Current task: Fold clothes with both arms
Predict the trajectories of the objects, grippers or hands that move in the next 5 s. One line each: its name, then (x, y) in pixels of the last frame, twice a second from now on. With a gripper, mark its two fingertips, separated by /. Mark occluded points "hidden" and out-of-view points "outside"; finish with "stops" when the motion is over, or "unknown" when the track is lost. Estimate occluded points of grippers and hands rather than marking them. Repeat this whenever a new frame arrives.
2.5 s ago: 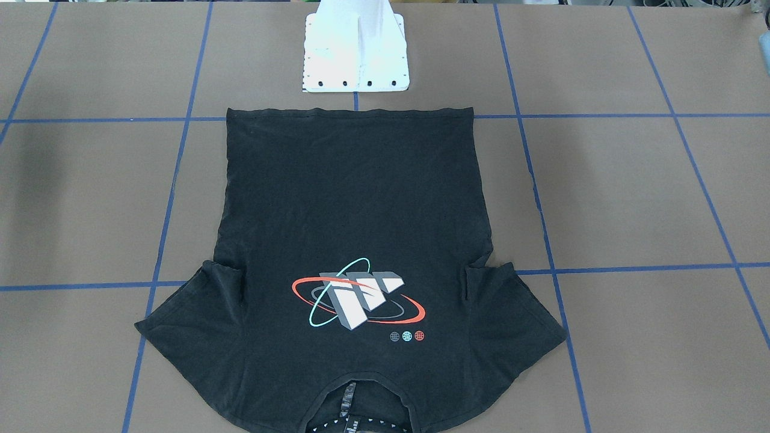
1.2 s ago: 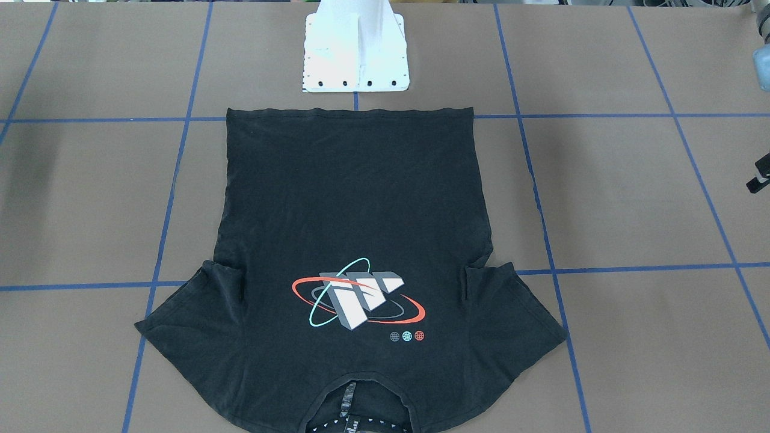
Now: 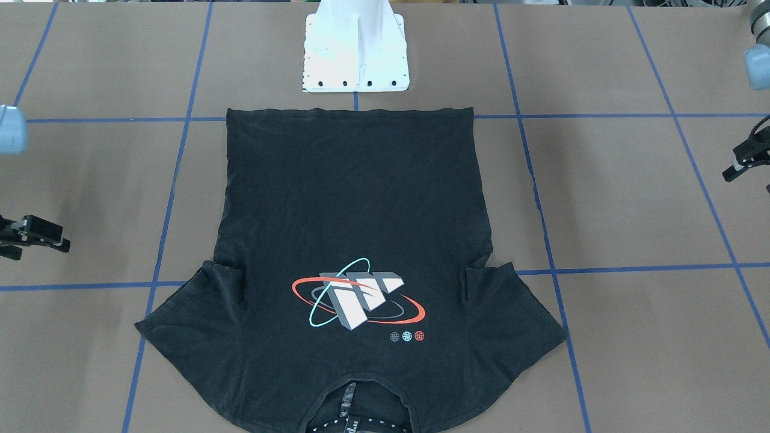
robot's left gripper: (766, 193)/(725, 180) (765, 192)/(724, 177) (764, 190)/(724, 177) (765, 190)/(724, 177) (765, 190)/(725, 177) (765, 191)/(725, 178) (765, 192)/(726, 180) (765, 193)/(726, 180) (766, 205)/(725, 189) (715, 254)/(672, 233) (647, 316)/(603, 298)
robot's right gripper: (68, 248)/(23, 255) (135, 300)/(95, 306) (161, 316)/(124, 322) (161, 317)/(130, 322) (153, 321)/(137, 324) (152, 321)/(151, 321) (236, 317)/(236, 317) (280, 311)/(280, 311) (302, 305)/(284, 306) (316, 293)/(275, 294) (304, 268)/(263, 271)

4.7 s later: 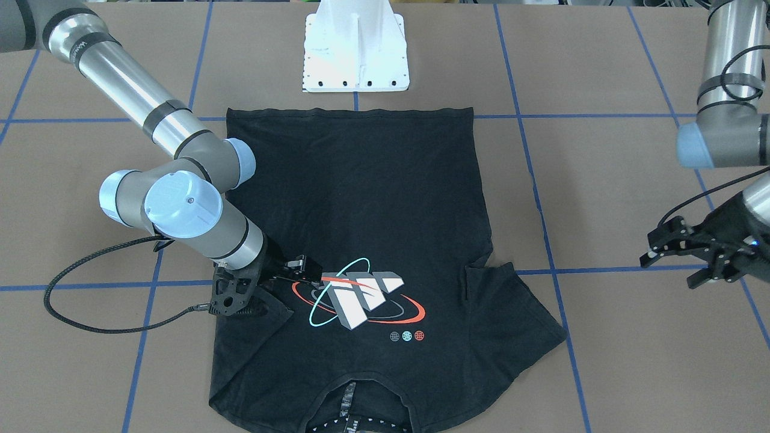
robot's left gripper: (689, 281)/(645, 262) (631, 328)/(588, 310) (602, 338)/(564, 322) (581, 339)/(552, 326) (570, 339)/(548, 329) (556, 334)/(556, 334) (513, 308)/(513, 308) (436, 314)/(435, 314) (426, 321)/(418, 320) (451, 283)/(413, 272) (465, 263)/(426, 251)
robot's right gripper: (316, 286)/(274, 287) (295, 256)/(254, 260) (287, 251)/(247, 256) (286, 254)/(246, 258) (287, 255)/(247, 259) (288, 254)/(248, 259) (263, 253)/(223, 257) (239, 257)/(200, 259) (238, 257)/(199, 258) (263, 201)/(229, 199) (254, 128)/(223, 121)

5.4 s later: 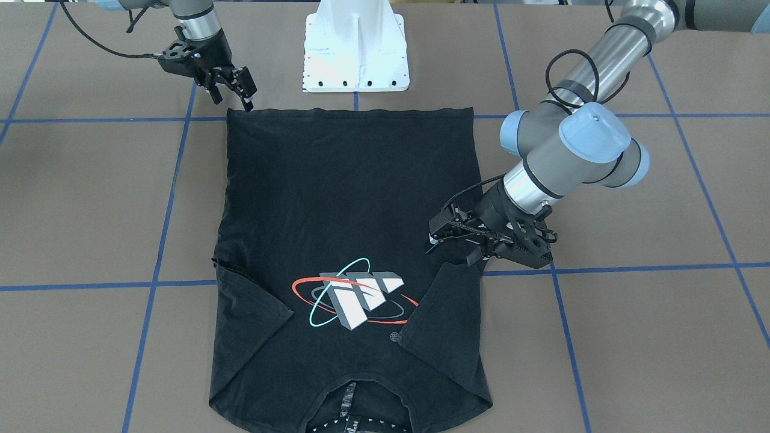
robot's left gripper: (466, 263)/(427, 251) (467, 264)/(428, 252) (467, 265)/(429, 252) (469, 264)/(430, 253) (471, 266)/(432, 255) (468, 247)/(432, 240) (480, 174)/(451, 173) (474, 136)/(446, 141) (480, 110)/(453, 118) (475, 107)/(452, 114) (472, 110)/(456, 116)
robot's right gripper: (249, 111)/(221, 105) (248, 113)/(221, 107) (245, 115)/(219, 108) (244, 116)/(220, 110) (237, 116)/(232, 115) (229, 111)/(228, 111) (227, 104)/(227, 103) stops

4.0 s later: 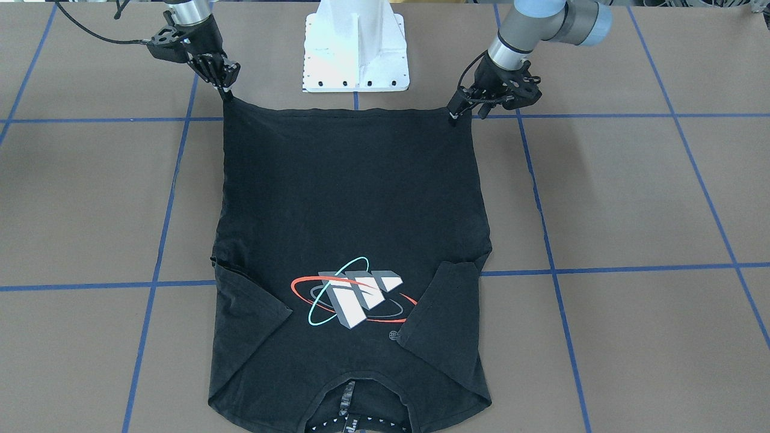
black printed T-shirt: (350, 271) (350, 271) (350, 271) (350, 268) (350, 259) (350, 250) (350, 252) (350, 277) (350, 303) stops
robot's left gripper: (480, 110)/(453, 118) (475, 107)/(452, 114) (472, 110)/(456, 116) (465, 113)/(462, 114) (461, 96)/(461, 96) (460, 71)/(459, 71) (456, 109)/(455, 109) (489, 179)/(488, 179) (515, 223)/(514, 223) (509, 252)/(507, 252) (512, 287)/(511, 288)
robot's right gripper: (230, 101)/(229, 101) (230, 101)/(229, 100) (230, 101)/(229, 100) (230, 101)/(229, 100) (231, 92)/(230, 92) (224, 71)/(224, 71) (219, 99)/(218, 99) (211, 190)/(210, 189) (183, 239)/(182, 238) (189, 269)/(188, 268) (202, 309)/(200, 308)

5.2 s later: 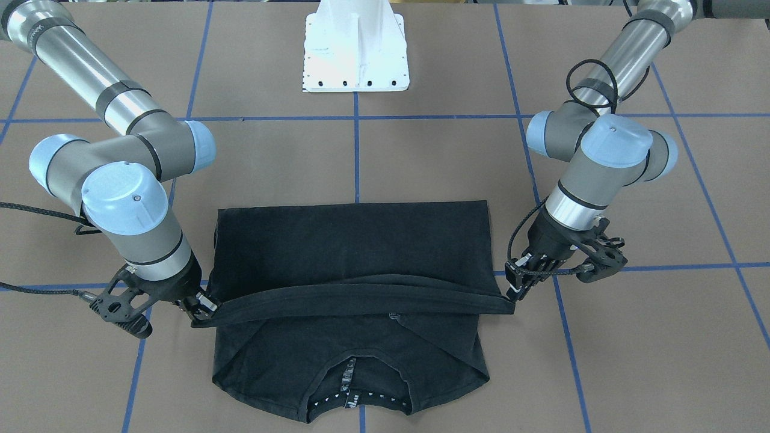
black printed T-shirt: (353, 306) (353, 306) (353, 306) (353, 306) (353, 306) (353, 306) (353, 306) (328, 262) (302, 216) (300, 199) (300, 192)
robot's left gripper: (515, 298)/(512, 299) (528, 315)/(518, 319) (530, 318)/(520, 322) (530, 318)/(520, 322) (531, 319)/(520, 322) (531, 319)/(520, 322) (530, 319)/(520, 322) (527, 317)/(516, 321) (517, 302)/(506, 305) (518, 267)/(506, 269) (499, 234)/(485, 236)
robot's right gripper: (200, 318)/(199, 317) (219, 352)/(209, 347) (234, 350)/(213, 336) (221, 263)/(200, 249) (236, 231)/(214, 219) (239, 226)/(220, 215) (229, 221)/(227, 220) (223, 185)/(222, 185) (246, 86)/(245, 86) (273, 41)/(258, 36) (277, 49)/(249, 42)

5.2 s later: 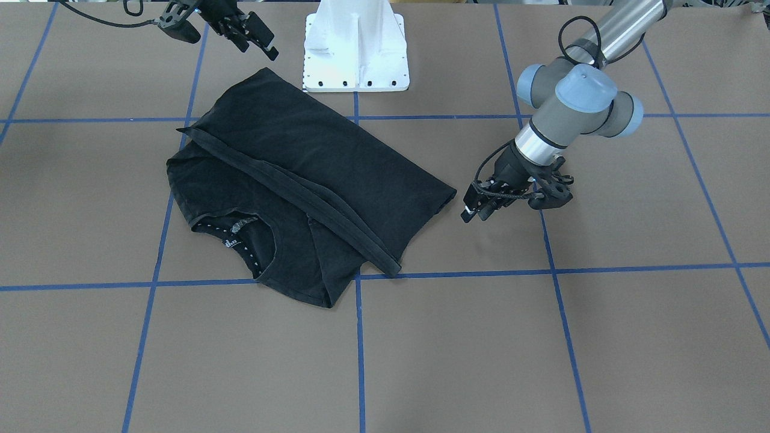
black printed T-shirt: (300, 192) (300, 192) (300, 192) (300, 192) (300, 192) (318, 214) (349, 250) (378, 283) (379, 286) stops
robot's left gripper: (481, 219)/(465, 221) (466, 194)/(448, 196) (460, 190)/(444, 191) (452, 190)/(449, 191) (449, 188)/(449, 188) (470, 207)/(469, 208) (499, 287)/(499, 287) (490, 402)/(489, 402) (483, 421)/(479, 422) (531, 356)/(494, 353) (567, 304)/(532, 299)
robot's right gripper: (276, 58)/(248, 51) (277, 70)/(250, 64) (276, 72)/(249, 66) (275, 74)/(248, 68) (274, 75)/(247, 69) (272, 77)/(245, 71) (271, 77)/(245, 71) (266, 83)/(240, 77) (272, 103)/(247, 96) (314, 168)/(284, 158) (370, 223)/(328, 212)

